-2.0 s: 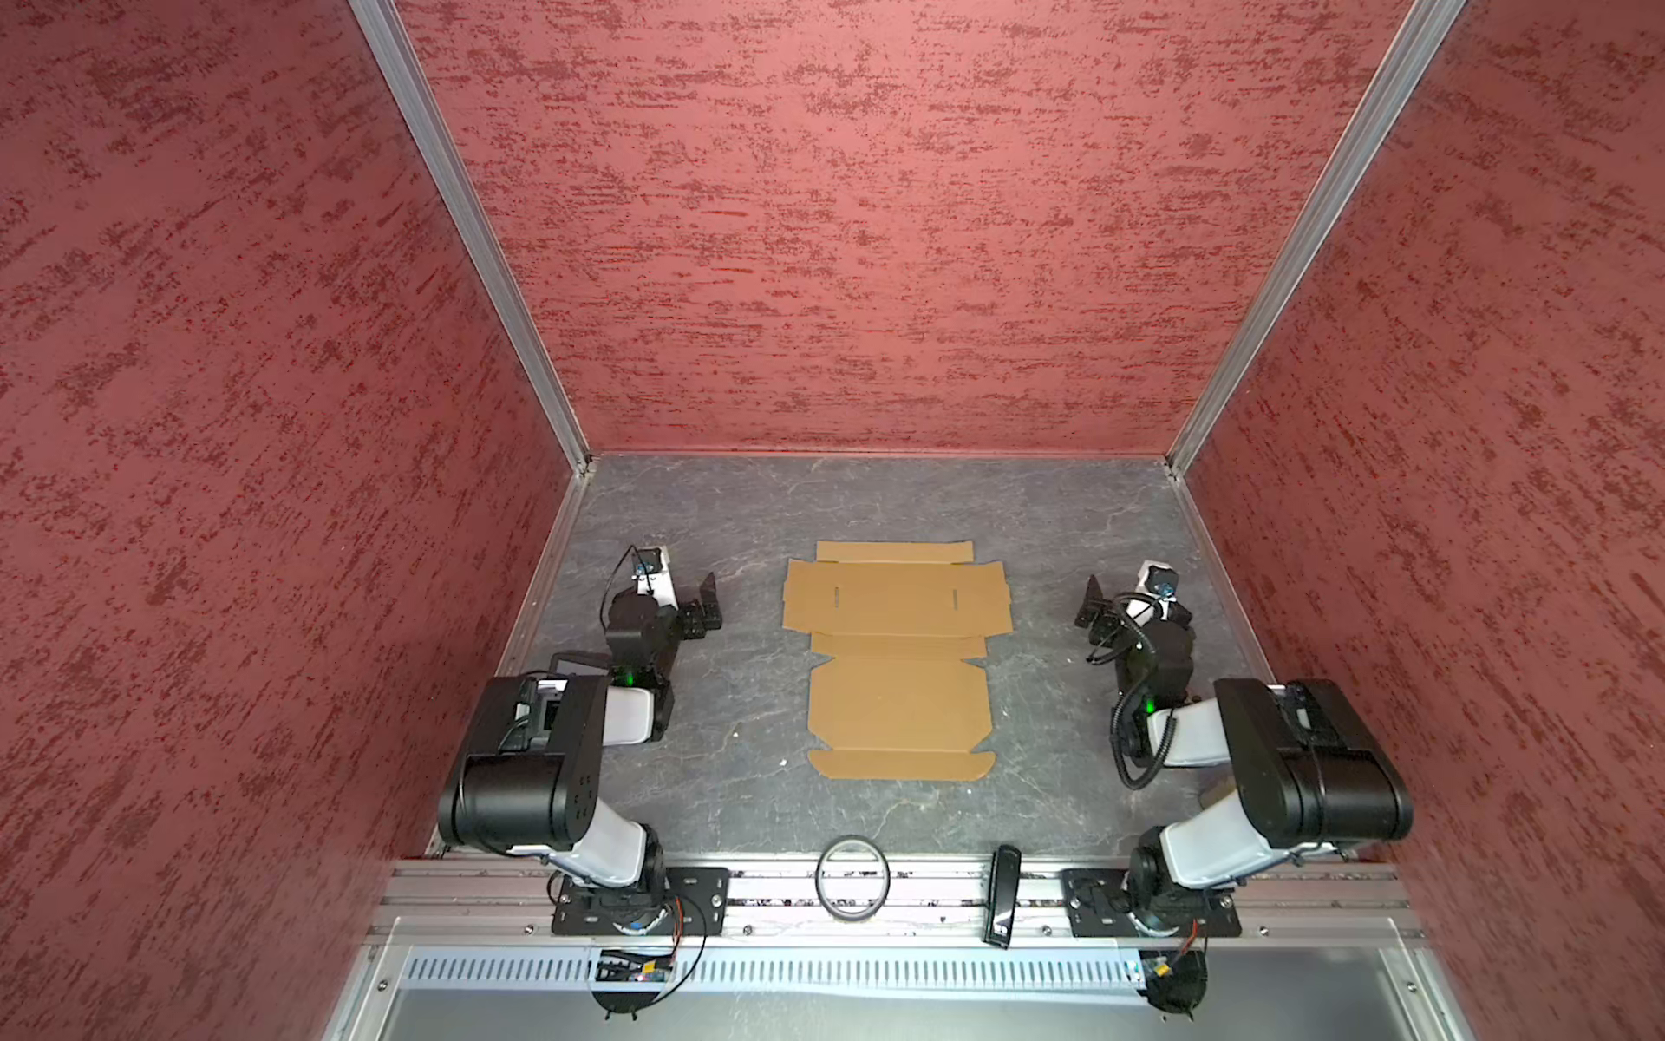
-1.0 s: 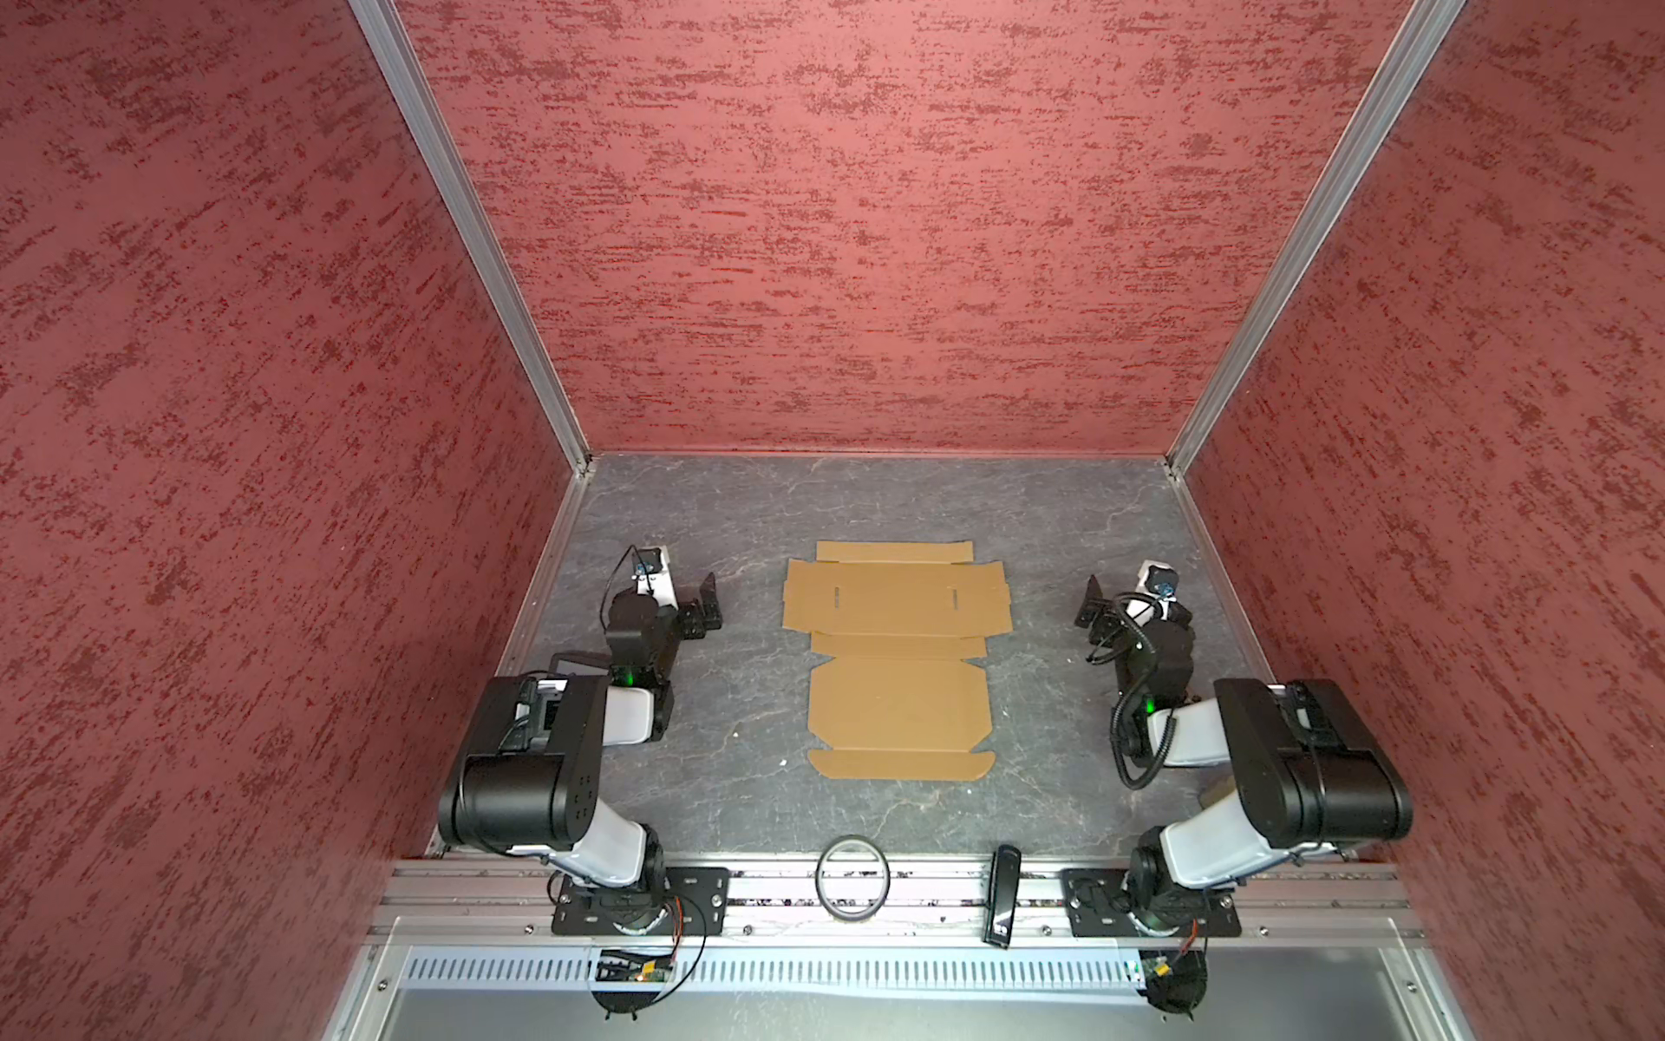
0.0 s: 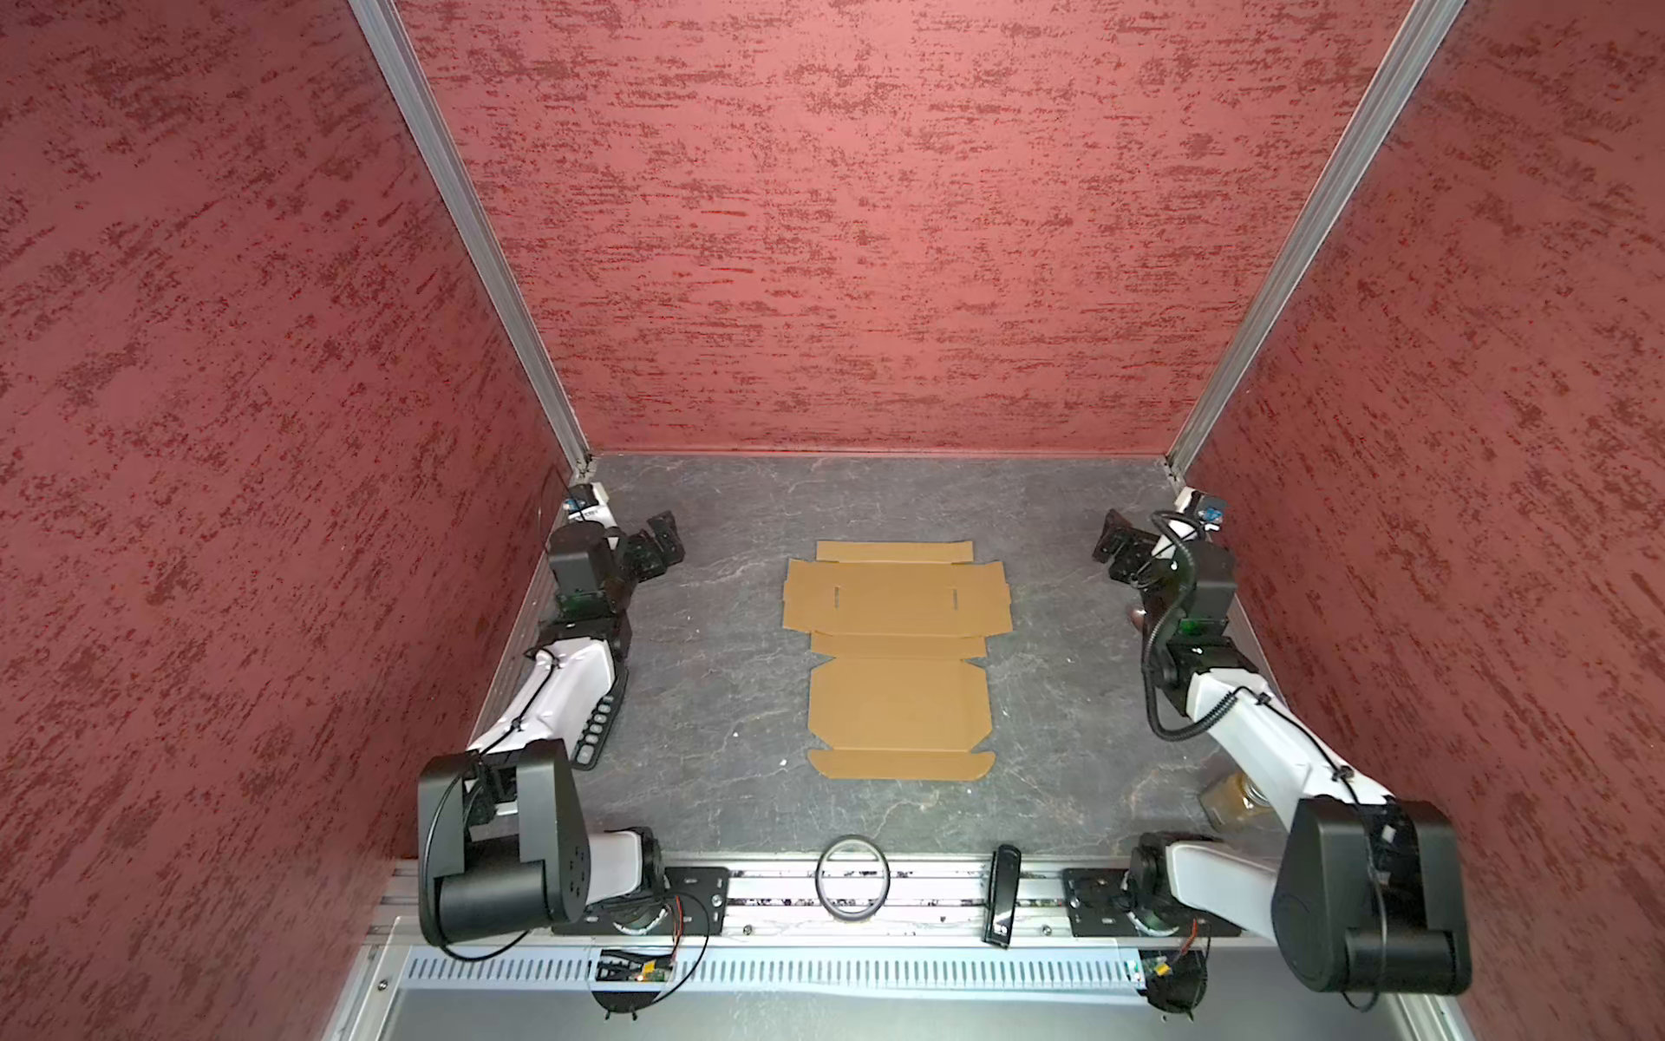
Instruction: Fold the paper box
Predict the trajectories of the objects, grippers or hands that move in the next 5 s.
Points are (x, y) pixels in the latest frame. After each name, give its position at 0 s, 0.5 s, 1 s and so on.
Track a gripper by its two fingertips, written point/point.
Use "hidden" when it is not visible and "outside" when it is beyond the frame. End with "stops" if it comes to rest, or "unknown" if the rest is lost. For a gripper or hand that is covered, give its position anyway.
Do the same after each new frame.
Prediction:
robot's left gripper: (614, 536)/(671, 516) (706, 550)/(755, 531) (758, 569)/(800, 554) (771, 579)/(805, 568) (782, 583)/(807, 575) (790, 581)/(811, 575) (798, 576)/(816, 571) (799, 576)/(818, 571) (787, 579)/(814, 573) (802, 587)/(823, 582) (809, 589)/(817, 586)
robot's right gripper: (1111, 514)/(1173, 534) (1051, 544)/(1087, 554) (980, 562)/(1006, 566) (950, 574)/(970, 577) (937, 575)/(954, 578) (933, 581)/(949, 584) stops

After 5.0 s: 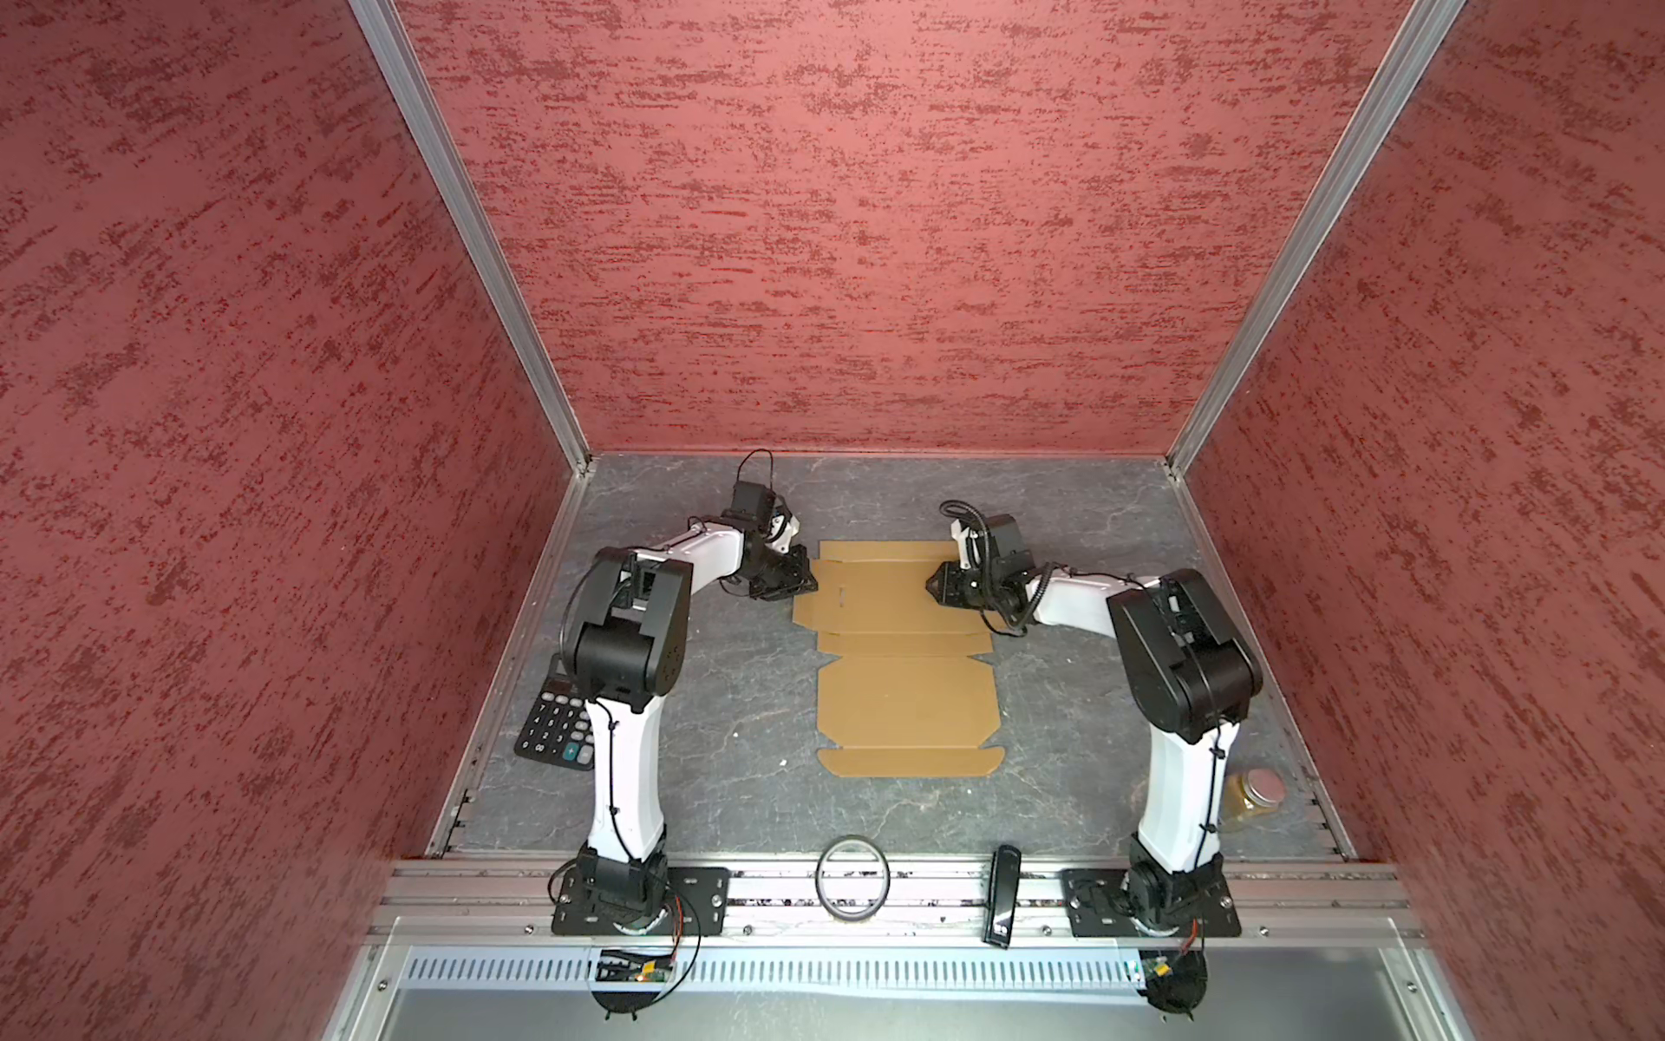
robot's right gripper: (927, 585)/(942, 587) (924, 583)/(945, 587) (925, 553)/(950, 562) (922, 529)/(948, 547) (899, 510)/(923, 534) (897, 491)/(917, 529) (894, 494)/(908, 534) (893, 492)/(906, 531) stops

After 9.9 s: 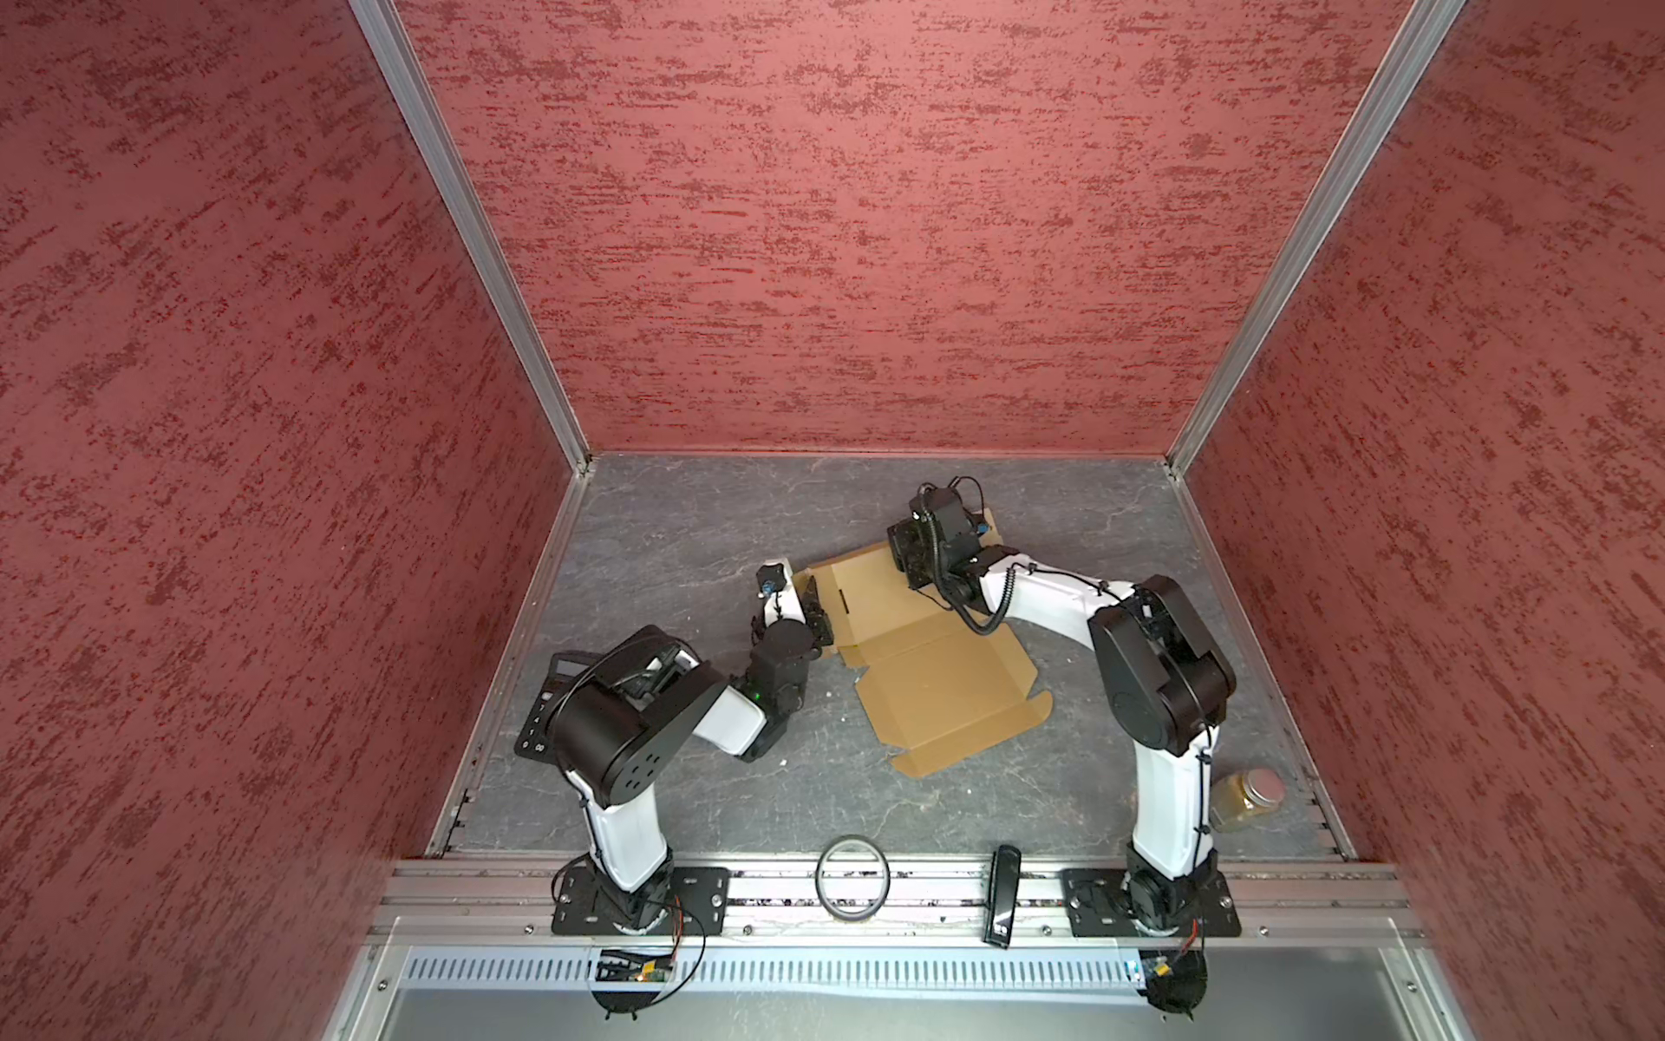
flat cardboard box blank: (926, 643) (926, 628) (928, 620) (931, 617) (934, 625) (939, 625) (945, 634) (947, 631) (941, 615) stops
robot's left gripper: (792, 582)/(813, 580) (779, 585)/(802, 581) (742, 581)/(770, 573) (764, 603)/(794, 598) (793, 593)/(820, 591) (812, 597)/(838, 598) (819, 599)/(846, 601) (829, 605)/(857, 607) (826, 611)/(857, 614) (813, 614)/(856, 618) (778, 598)/(831, 599)

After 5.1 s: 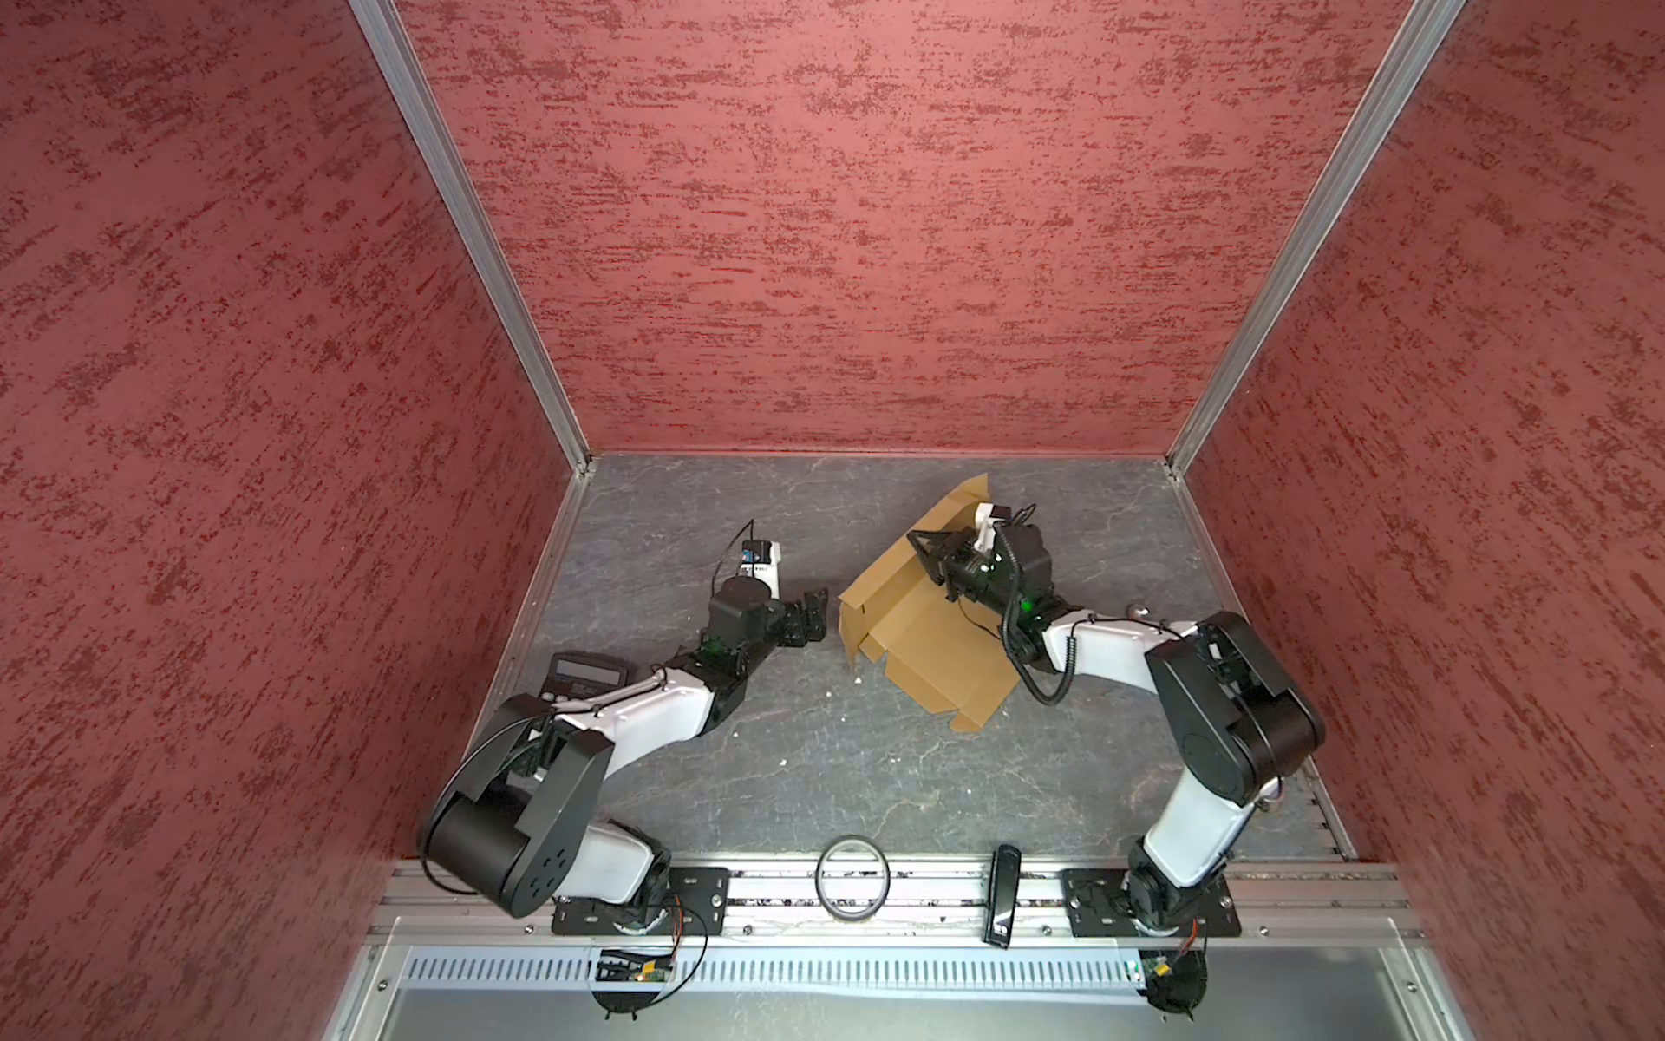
robot's left gripper: (774, 591)/(827, 593) (779, 571)/(833, 581) (796, 580)/(848, 596) (805, 579)/(855, 596) (809, 591)/(857, 607) (794, 587)/(844, 601) (787, 581)/(838, 595) (790, 563)/(840, 577) (814, 566)/(861, 582) stops

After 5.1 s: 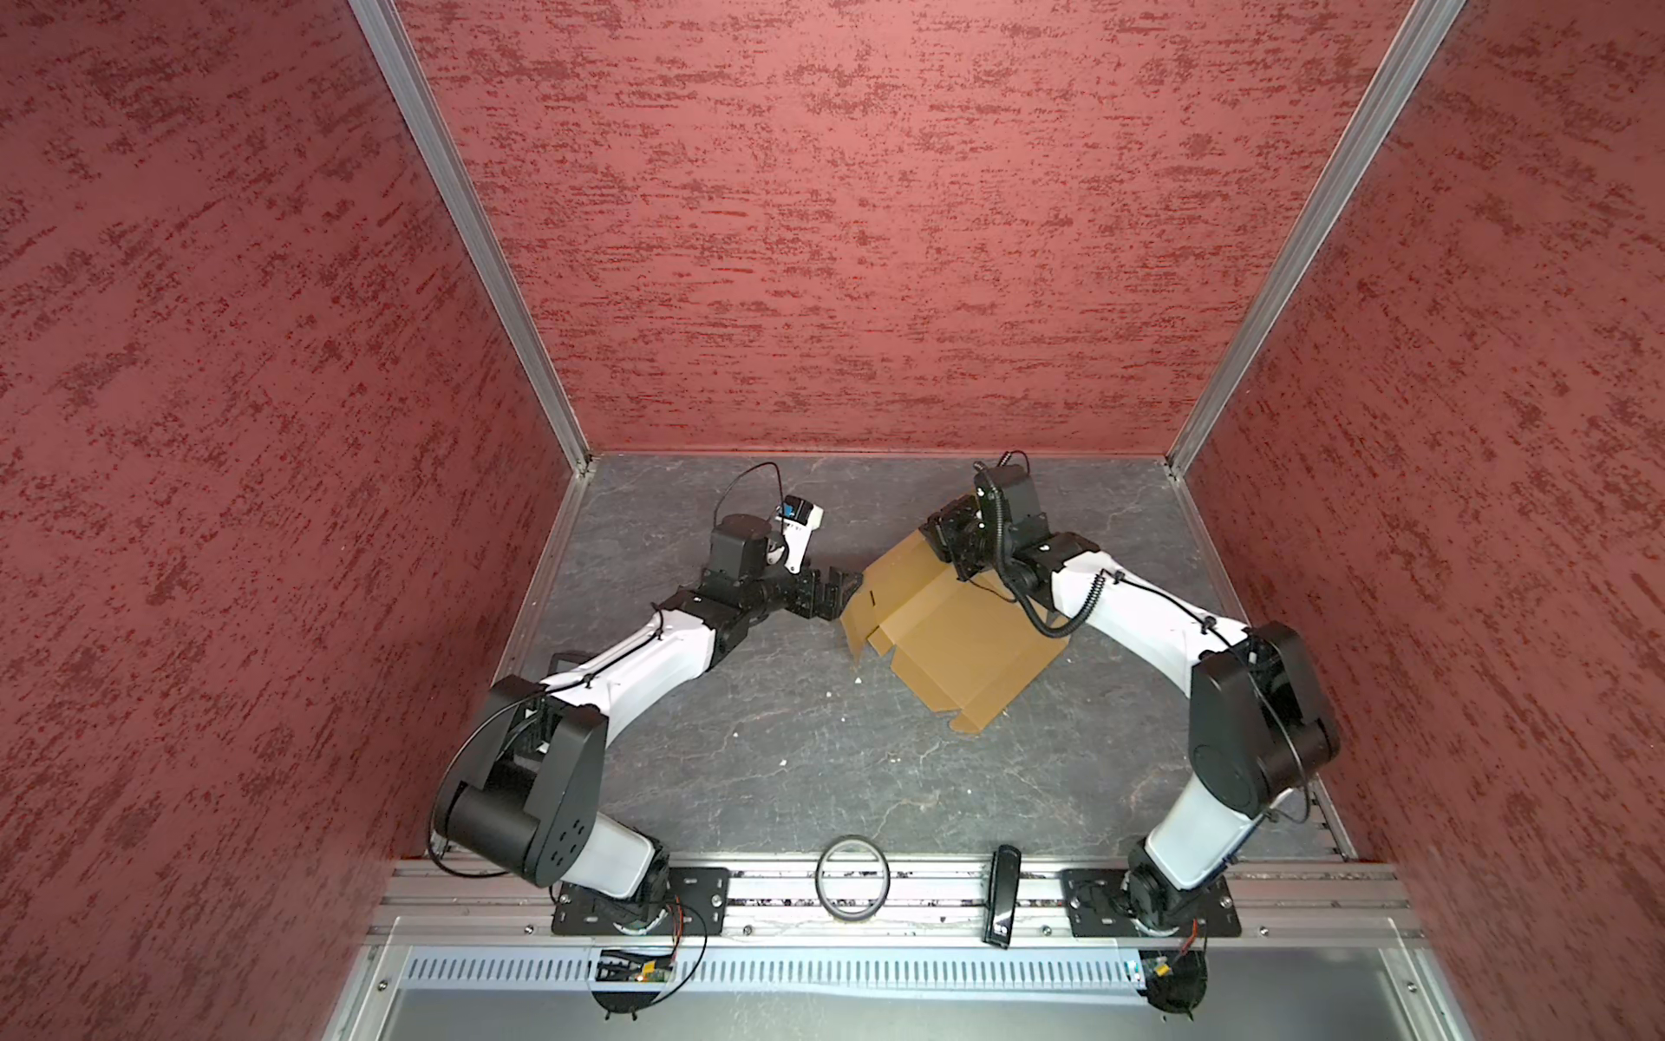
robot's left gripper: (812, 560)/(860, 579) (809, 559)/(856, 577) (819, 564)/(864, 584) (824, 576)/(869, 597) (790, 570)/(841, 586) (778, 568)/(830, 581) (777, 553)/(829, 567) (799, 549)/(849, 565) (809, 555)/(859, 572) (809, 560)/(861, 575) (824, 554)/(876, 567)

